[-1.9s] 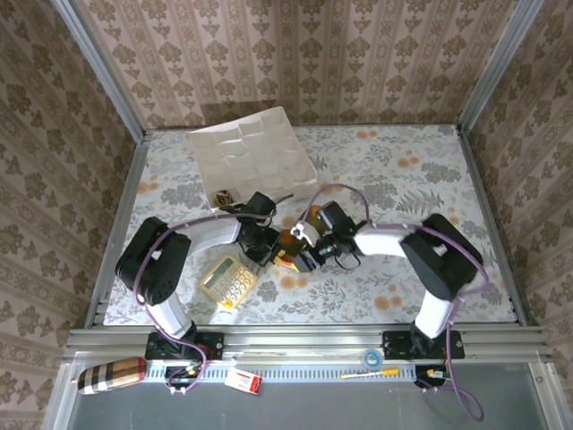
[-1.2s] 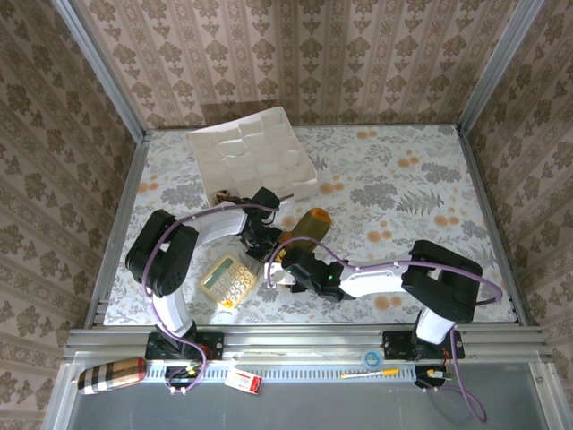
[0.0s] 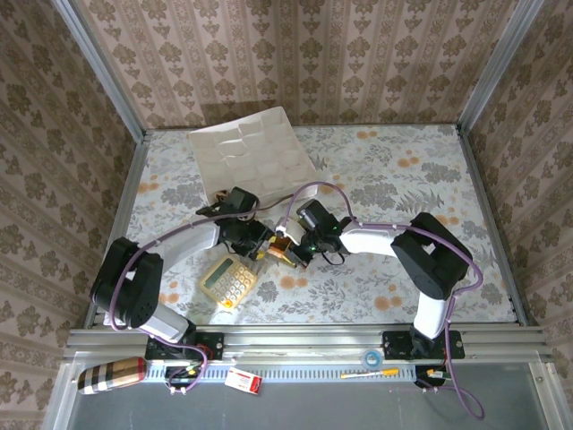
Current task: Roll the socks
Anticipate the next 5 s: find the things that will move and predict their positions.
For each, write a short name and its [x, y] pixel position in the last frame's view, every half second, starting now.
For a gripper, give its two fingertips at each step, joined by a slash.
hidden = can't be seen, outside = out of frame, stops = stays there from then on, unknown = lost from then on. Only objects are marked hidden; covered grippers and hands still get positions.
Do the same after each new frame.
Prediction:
robot's left gripper: [264, 252]/[272, 242] [272, 259]/[280, 249] [280, 259]/[281, 259] [280, 260]/[281, 260] [273, 259]/[277, 255] [263, 256]/[273, 243] [272, 256]/[282, 244] [283, 252]/[290, 244] [278, 259]/[279, 257] stops
robot's right gripper: [287, 255]/[288, 255] [288, 254]/[289, 253] [294, 264]/[299, 256] [293, 275]/[297, 260] [289, 258]/[289, 258] [292, 254]/[292, 253] [294, 252]/[294, 252] [297, 251]/[297, 251] [295, 272]/[304, 259] [283, 275]/[288, 259] [286, 262]/[286, 262]

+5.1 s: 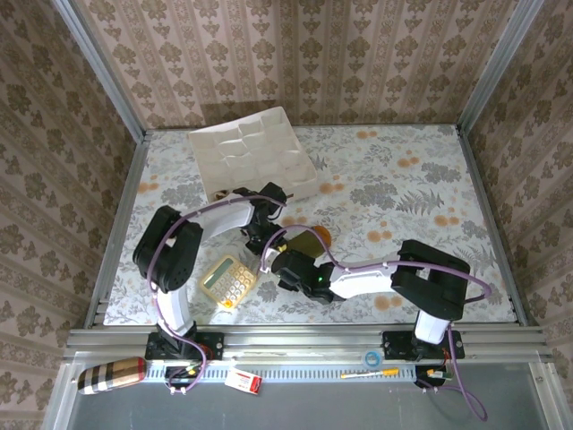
olive and orange socks: [304, 246] [305, 245] [307, 248] [299, 248] [292, 249] [285, 249] [285, 249] [284, 248] [286, 250] [291, 253] [295, 255]
robot's left gripper: [272, 260]/[279, 254] [265, 247]/[276, 235] [276, 254]/[286, 246] [284, 256]/[294, 249] [297, 251]/[297, 251] [259, 251]/[260, 250] [262, 251]/[263, 251] [263, 252]/[264, 251] [259, 248]/[273, 241] [263, 254]/[277, 245] [276, 258]/[288, 252]
robot's right gripper: [286, 262]/[287, 261] [296, 263]/[296, 263] [299, 262]/[299, 261] [304, 260]/[304, 260] [304, 258]/[304, 257] [290, 262]/[298, 251] [282, 274]/[291, 261] [265, 264]/[274, 253] [279, 260]/[280, 260] [287, 261]/[288, 261] [292, 263]/[292, 263]

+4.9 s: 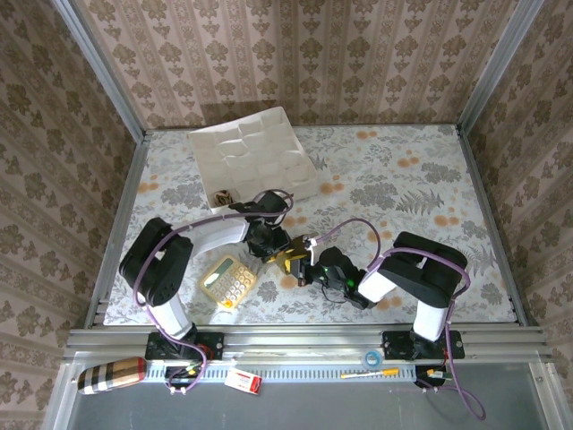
robot's left gripper: [275, 258]/[287, 251] [283, 254]/[284, 254] [283, 256]/[286, 255] [284, 256]/[286, 256] [274, 255]/[290, 248] [272, 255]/[286, 247] [284, 255]/[296, 249] [292, 254]/[293, 253] [282, 258]/[285, 257] [282, 258]/[285, 257] [272, 252]/[287, 245]
robot's right gripper: [292, 263]/[292, 263] [293, 262]/[294, 261] [292, 281]/[304, 268] [285, 264]/[295, 254] [294, 263]/[295, 262] [297, 263]/[298, 263] [299, 263]/[300, 262] [301, 266]/[311, 262] [306, 281]/[318, 268] [283, 265]/[295, 254] [293, 256]/[294, 255]

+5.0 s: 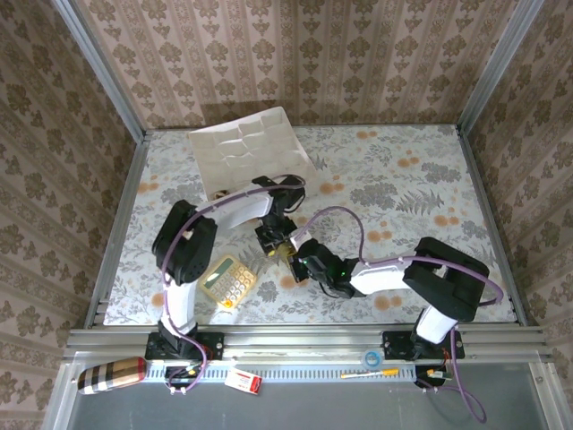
olive and orange socks: [295, 254] [299, 250] [300, 251] [302, 251] [302, 251] [301, 249] [300, 244] [299, 237] [301, 238] [295, 245] [288, 247]
robot's left gripper: [272, 252]/[287, 245] [271, 239]/[284, 232] [284, 248]/[297, 240] [294, 250]/[295, 250] [295, 250]/[296, 249] [295, 250]/[296, 249] [276, 244]/[289, 234] [277, 242]/[290, 231] [293, 243]/[304, 233] [290, 247]/[292, 246] [283, 251]/[285, 250]
robot's right gripper: [293, 256]/[294, 255] [301, 254]/[302, 253] [304, 252]/[305, 252] [305, 253]/[309, 252] [305, 273]/[320, 257] [299, 258]/[307, 249] [303, 252]/[304, 251] [303, 247]/[305, 246] [309, 244]/[310, 244] [304, 264]/[316, 255] [289, 267]/[302, 250]

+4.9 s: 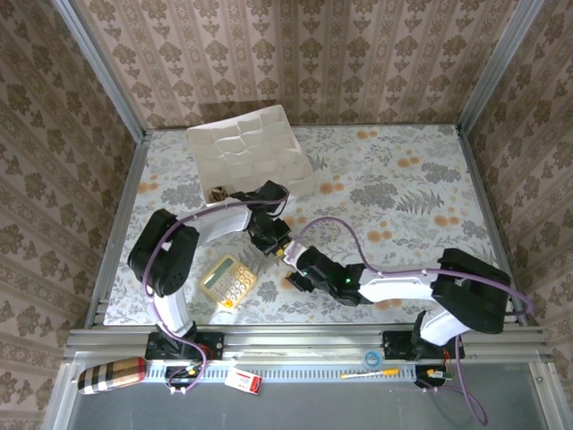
olive and orange socks: [288, 247] [288, 245] [288, 244] [291, 244] [293, 244] [289, 225] [255, 190] [231, 173] [239, 174] [246, 179] [248, 181]
robot's left gripper: [283, 251]/[285, 250] [281, 249]/[284, 247] [281, 246]/[291, 236] [284, 246]/[294, 236] [290, 242]/[293, 240] [285, 226]/[289, 223] [254, 183]/[258, 179] [213, 165]/[217, 162] [236, 165]/[240, 163] [240, 173]/[245, 171] [245, 166]/[250, 165]
robot's right gripper: [292, 271]/[304, 254] [291, 254]/[294, 251] [296, 251]/[298, 250] [298, 250]/[300, 249] [298, 251]/[304, 249] [325, 230]/[333, 227] [340, 207]/[372, 200] [340, 210]/[372, 202] [338, 208]/[371, 200] [340, 213]/[372, 205] [340, 215]/[372, 207]

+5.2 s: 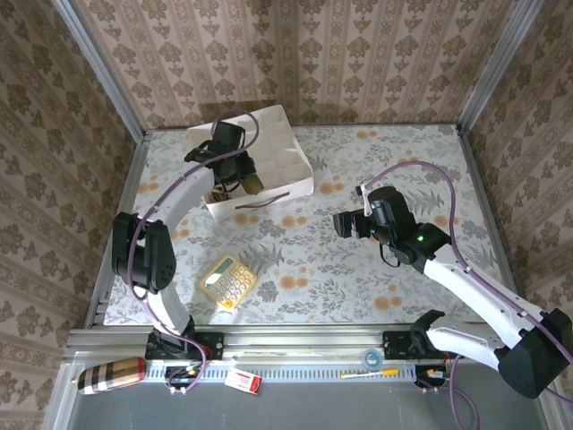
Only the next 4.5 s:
olive and orange socks: [250, 181] [247, 182] [244, 186] [251, 189] [255, 189] [254, 192] stops
robot's left gripper: [243, 171]/[248, 169] [241, 172]/[246, 170] [237, 179]/[242, 178] [246, 182]/[251, 181] [246, 182]/[260, 183] [245, 166]/[256, 166] [188, 171]/[218, 158] [148, 235]/[177, 217] [153, 215]/[183, 205] [164, 215]/[195, 210]
robot's right gripper: [340, 216]/[373, 207] [341, 218]/[374, 210] [342, 219]/[375, 211] [343, 219]/[376, 211] [343, 220]/[375, 213] [343, 222]/[375, 215] [356, 212]/[391, 208] [400, 208]/[434, 210] [381, 200]/[412, 198] [380, 202]/[411, 201]

